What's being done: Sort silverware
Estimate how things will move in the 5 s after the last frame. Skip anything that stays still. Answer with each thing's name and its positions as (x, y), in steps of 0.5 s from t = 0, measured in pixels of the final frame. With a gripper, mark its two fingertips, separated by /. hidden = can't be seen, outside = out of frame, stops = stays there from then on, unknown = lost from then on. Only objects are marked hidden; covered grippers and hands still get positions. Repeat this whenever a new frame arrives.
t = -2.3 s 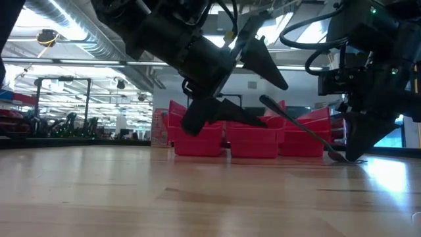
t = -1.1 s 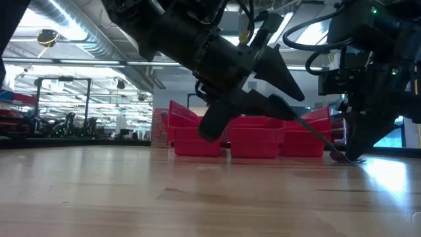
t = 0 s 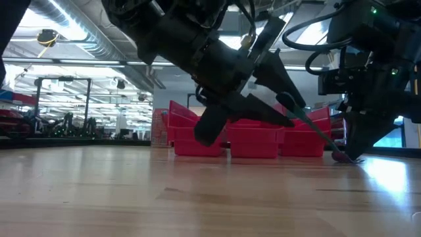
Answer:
robot's left gripper: (293, 125)/(302, 108) (300, 117)/(308, 103) (299, 119)/(307, 106) (317, 131)/(325, 117) (319, 130)/(326, 117) (324, 118)/(324, 118) (325, 115)/(325, 115) (321, 120)/(324, 115) (316, 129)/(326, 110) (309, 136)/(318, 118) (307, 135)/(316, 118)

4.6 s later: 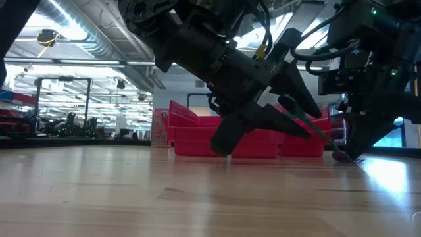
metal fork: (319, 132) (319, 132) (320, 131) (323, 128) (324, 127) (327, 120) (317, 104) (297, 70) (255, 59) (217, 51) (200, 53)
robot's left gripper: (308, 136)/(318, 118) (307, 134)/(315, 119) (311, 127)/(312, 125) (311, 128)/(313, 125) (316, 119)/(316, 119) (315, 119)/(315, 119) (313, 102)/(313, 102) (297, 54)/(297, 54) (247, 51)/(247, 51) (206, 45)/(206, 45) (197, 50)/(197, 50)
robot's right gripper: (350, 162)/(350, 162) (350, 162)/(350, 162) (350, 162)/(350, 162) (350, 162)/(350, 162) (354, 163)/(354, 163) (350, 129)/(349, 128) (319, 58)/(319, 59) (322, 35)/(323, 37) (327, 42)/(328, 44) stops

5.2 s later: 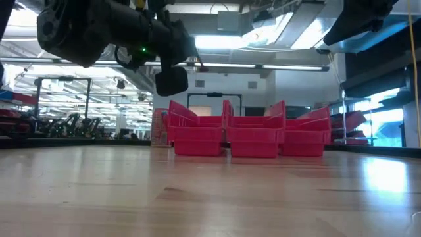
metal fork: (198, 56) (202, 59) (209, 80) (209, 83) (212, 97) (209, 105) (211, 116) (212, 124) (211, 129) (209, 127) (207, 125)
robot's left gripper: (196, 53)/(196, 52) (199, 55)/(199, 54) (206, 74)/(206, 73) (207, 78)/(207, 78) (210, 91)/(210, 91) (208, 97)/(208, 91) (210, 105)/(211, 94) (212, 112)/(216, 100) (208, 128)/(214, 116) (209, 121)/(214, 109) (210, 127)/(215, 117)
robot's right gripper: (327, 43)/(328, 44) (327, 43)/(328, 44) (327, 43)/(328, 44) (327, 43)/(328, 44) (328, 43)/(329, 45) (328, 46)/(329, 47) (326, 54)/(327, 55) stops

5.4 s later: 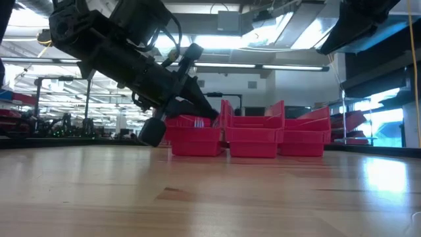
metal fork: (207, 122) (220, 100) (226, 89) (219, 90) (217, 91) (218, 66) (207, 31) (206, 64) (205, 95) (204, 108) hidden
robot's left gripper: (214, 117)/(214, 117) (221, 105)/(221, 105) (231, 73)/(231, 73) (223, 80)/(223, 80) (222, 85)/(222, 85) (220, 63)/(220, 62) (217, 30)/(217, 30) (204, 58)/(204, 58) (196, 99)/(196, 99) (196, 104)/(196, 104) (196, 102)/(205, 97)
robot's right gripper: (324, 53)/(325, 54) (325, 53)/(325, 54) (325, 53)/(326, 54) (325, 53)/(326, 54) (325, 53)/(326, 54) (325, 53)/(326, 54) (325, 53)/(325, 54) (323, 51)/(324, 53) (320, 60)/(321, 61) (315, 65)/(315, 65) (314, 64)/(314, 65)

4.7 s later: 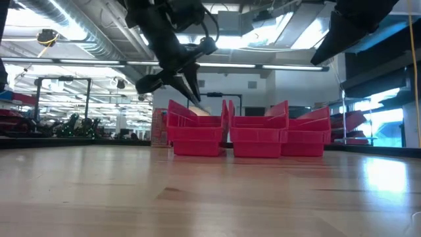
robot's left gripper: (196, 104)/(198, 103) (206, 84)/(214, 77) outside outside (155, 28)/(139, 20) (159, 29)/(145, 20) (161, 39)/(149, 29) (162, 40)/(150, 31) (162, 40)/(150, 31) (161, 47)/(149, 39) (163, 48)/(152, 40)
robot's right gripper: (314, 64)/(314, 65) (314, 63)/(314, 64) (359, 75)/(361, 78) outside outside outside outside outside outside outside outside

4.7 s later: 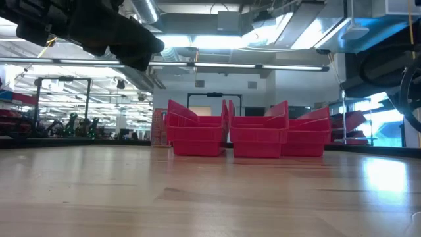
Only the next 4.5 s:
robot's left gripper: (162, 47)/(150, 40) (163, 48)/(152, 41) (162, 51)/(151, 43) (161, 53)/(150, 46) (161, 55)/(150, 48) (157, 65)/(146, 58) (158, 66)/(148, 59) stops
robot's right gripper: outside outside outside outside outside outside outside outside outside (368, 149)/(368, 149)

